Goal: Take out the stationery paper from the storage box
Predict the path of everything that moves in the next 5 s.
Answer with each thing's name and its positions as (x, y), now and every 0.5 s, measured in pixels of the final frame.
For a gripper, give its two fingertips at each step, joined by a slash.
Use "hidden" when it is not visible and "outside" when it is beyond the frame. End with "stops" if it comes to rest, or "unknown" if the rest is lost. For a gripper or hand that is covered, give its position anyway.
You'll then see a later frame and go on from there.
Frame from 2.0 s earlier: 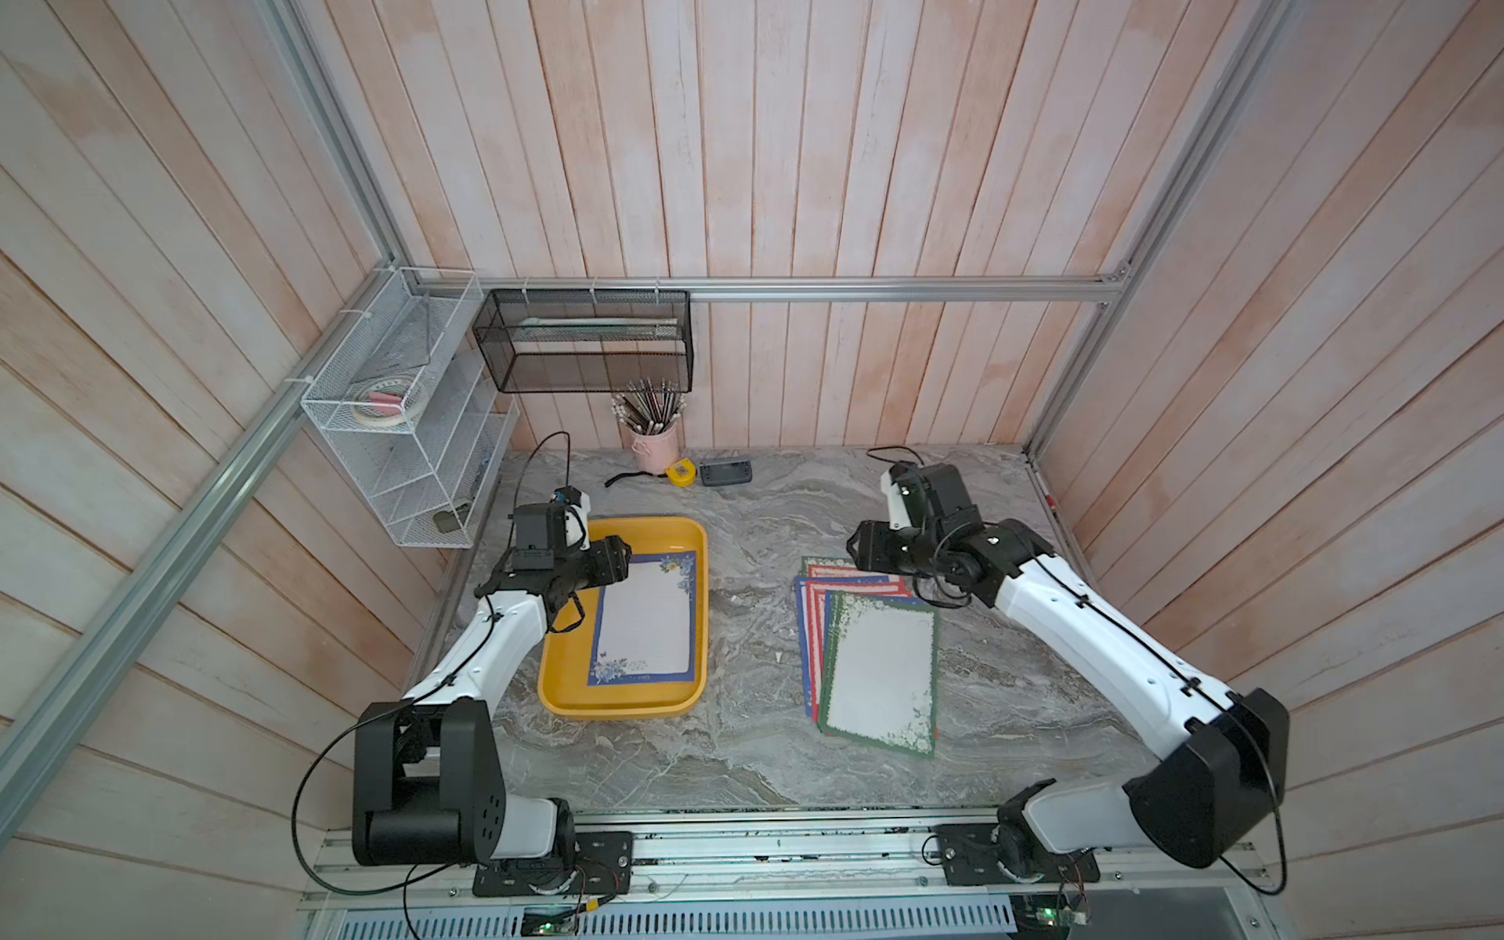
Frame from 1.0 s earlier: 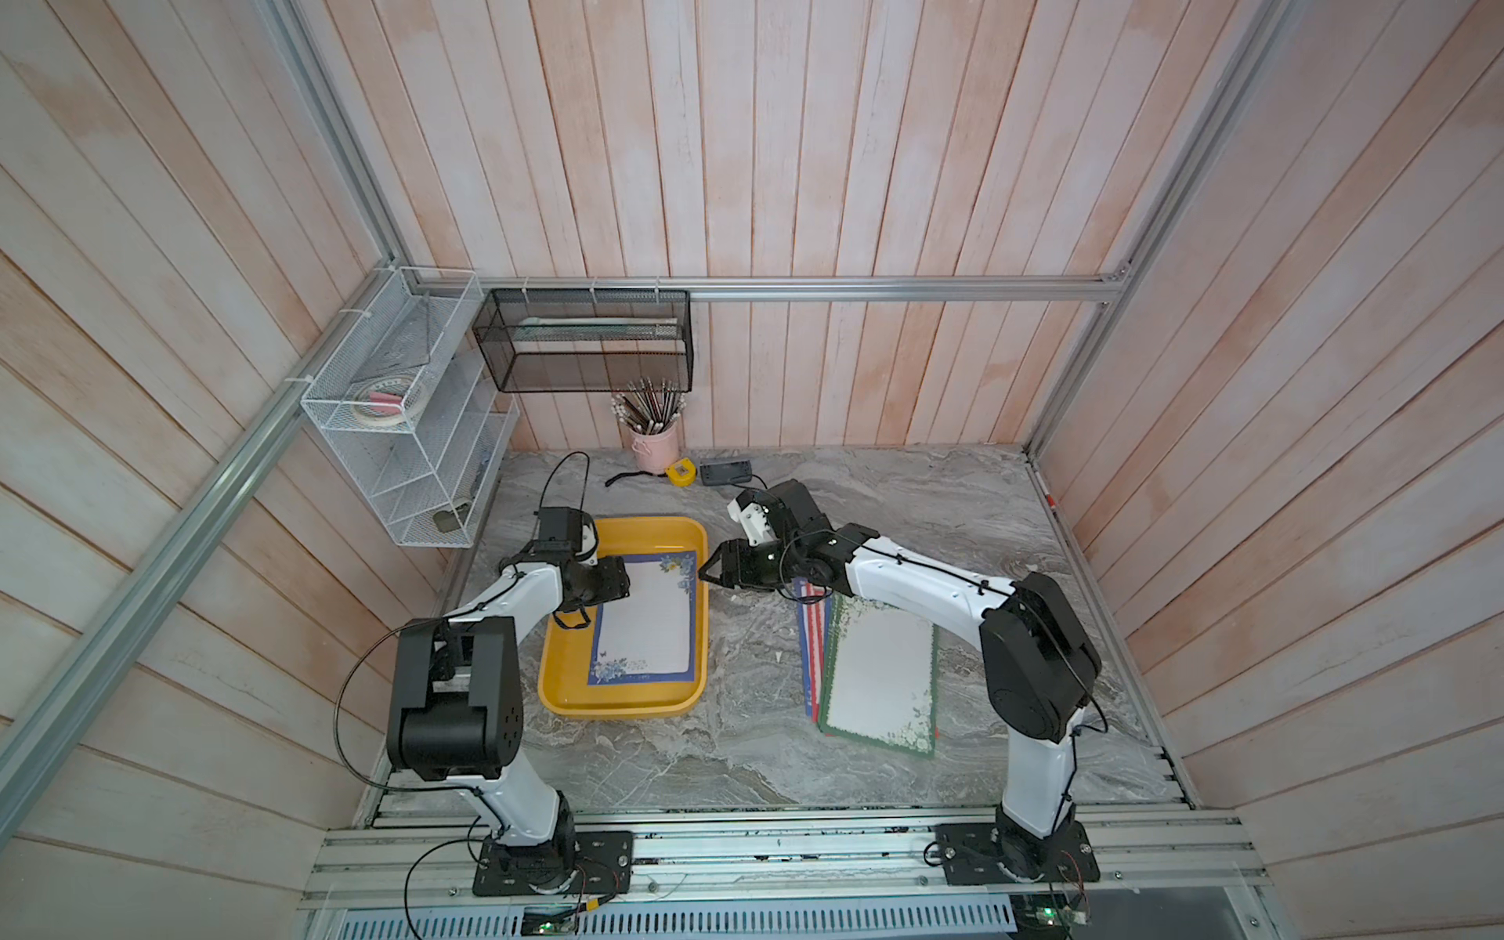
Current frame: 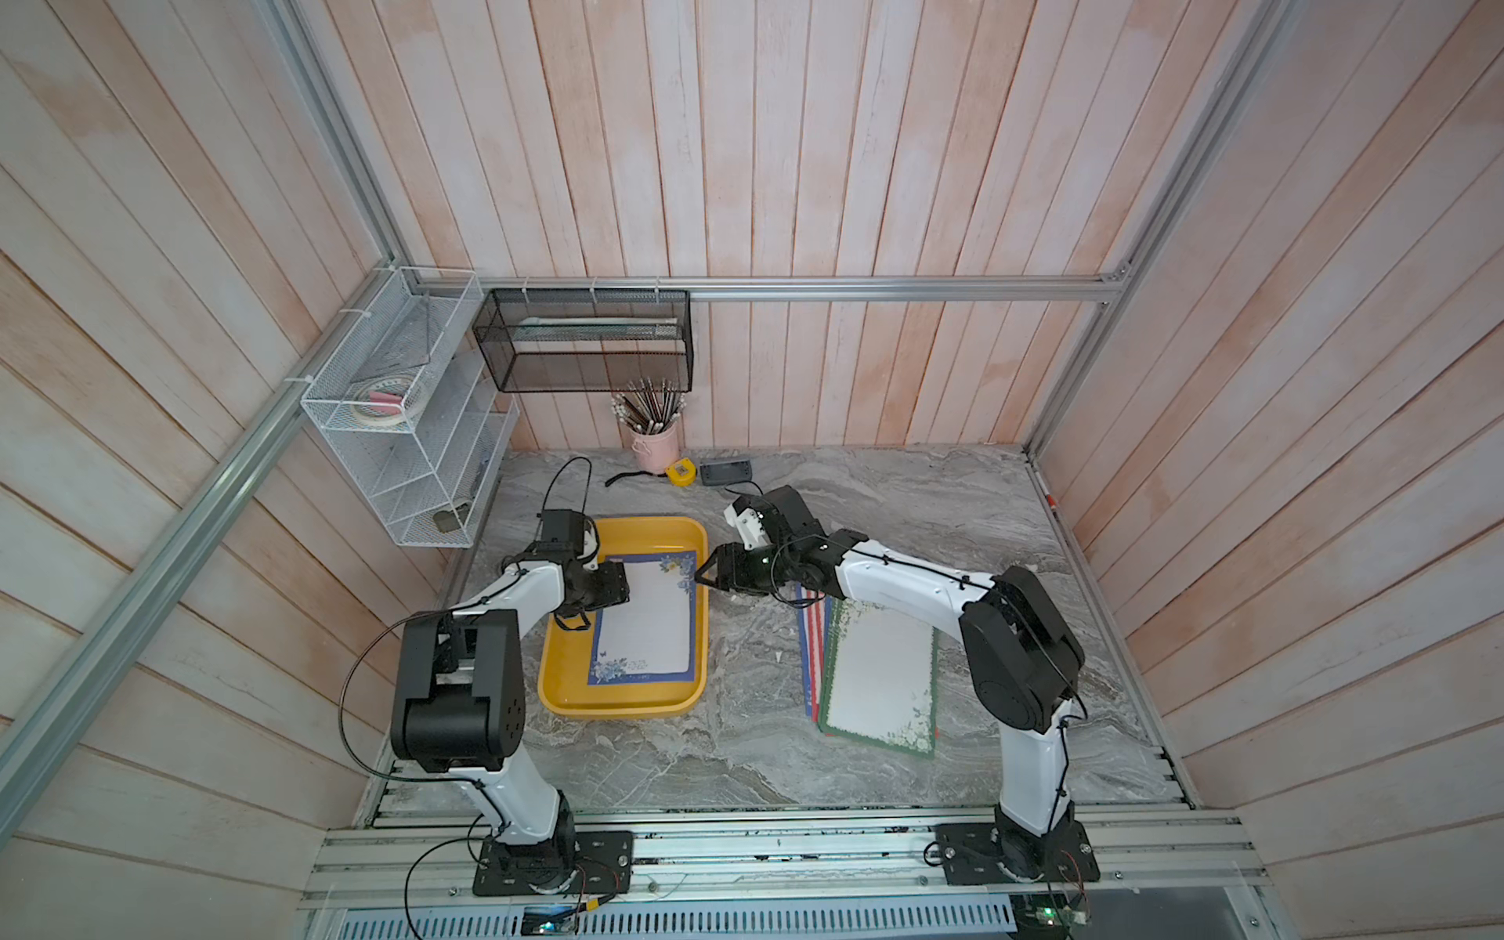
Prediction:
blue-bordered stationery paper: (644, 618) (644, 618) (644, 618) (646, 616) (652, 615) (658, 619) (660, 623) (660, 620) (658, 606) (664, 587) (703, 551)
robot's left gripper: (592, 599)/(628, 590) (593, 604)/(629, 595) (597, 602)/(632, 592) (603, 599)/(636, 590) (613, 577)/(641, 569) (628, 586)/(654, 576) (637, 588)/(659, 577) (643, 581)/(661, 572) (656, 593)/(673, 584) (648, 545)/(648, 545) (670, 507)/(671, 508)
robot's right gripper: (695, 578)/(718, 582) (694, 589)/(715, 593) (695, 596)/(711, 600) (696, 600)/(707, 603) (696, 600)/(707, 603) (695, 598)/(705, 600) (695, 598)/(705, 600) (696, 598)/(705, 600) (696, 598)/(704, 600) (698, 563)/(720, 567) (802, 527)/(820, 485)

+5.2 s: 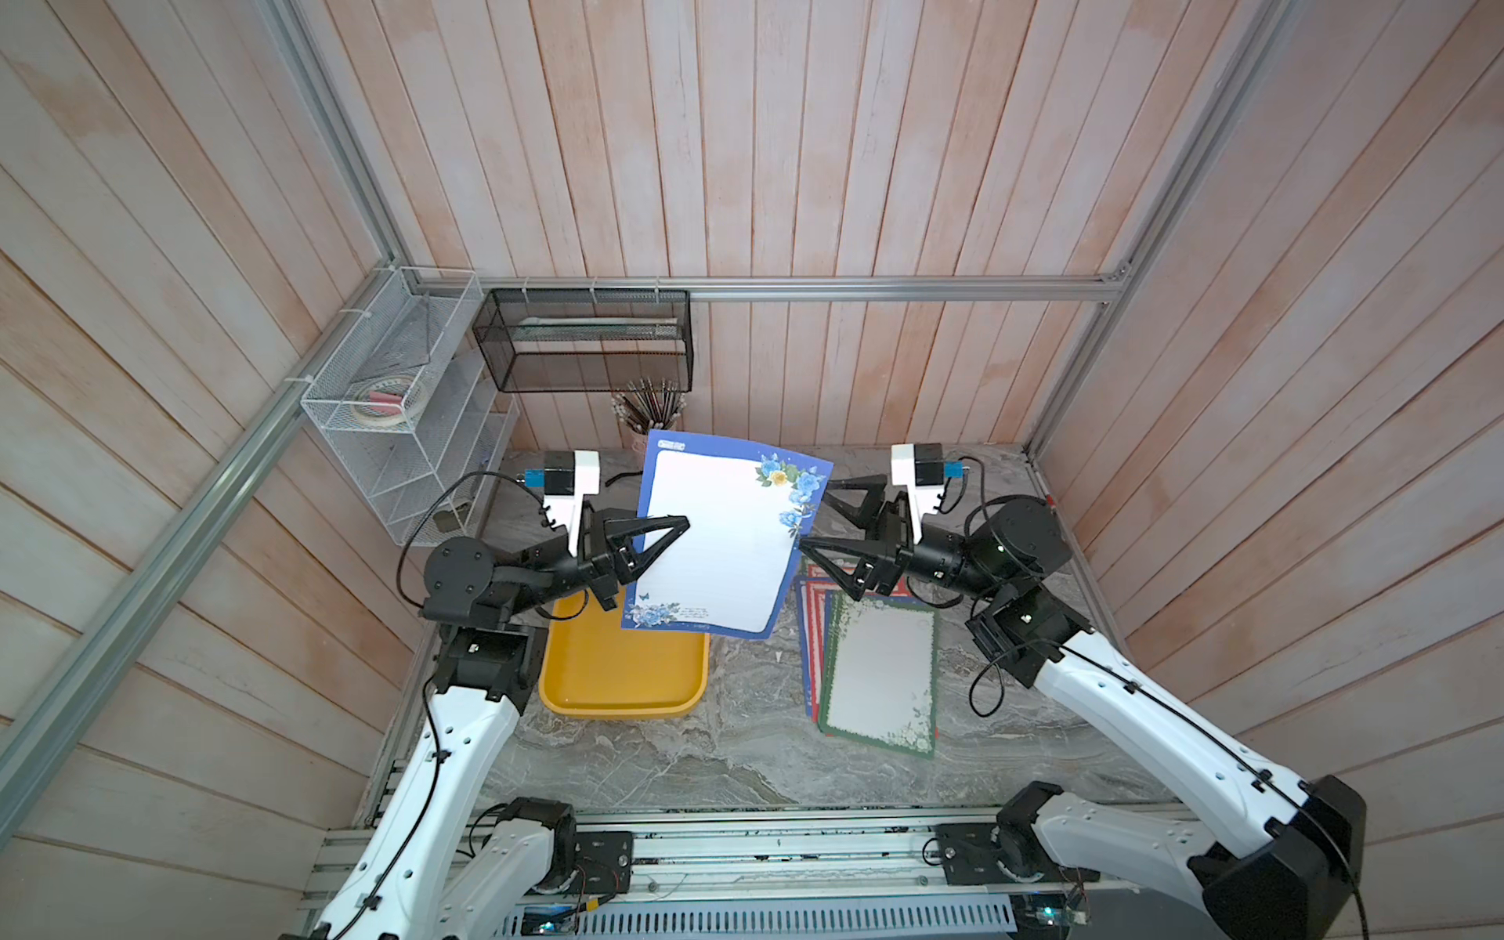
blue-bordered stationery paper: (721, 533) (755, 529) (834, 581) (883, 659) (886, 669) stops
robot's left gripper: (686, 520)/(687, 521) (688, 514)/(692, 528) (672, 497)/(693, 523) (667, 501)/(691, 521) (657, 499)/(682, 518) (645, 497)/(671, 513) (596, 489)/(633, 490) (531, 501)/(578, 489) (524, 543)/(572, 531) (531, 555)/(582, 549) (551, 573)/(600, 571)
robot's right gripper: (801, 540)/(812, 489) (758, 543)/(759, 543) (883, 561)/(884, 561) (908, 651)/(908, 652) (914, 657)/(914, 657) (909, 658)/(923, 668) (953, 599)/(995, 622) (1019, 502)/(1067, 529) (930, 519)/(989, 521) (968, 575)/(1023, 585) (950, 563)/(1004, 563)

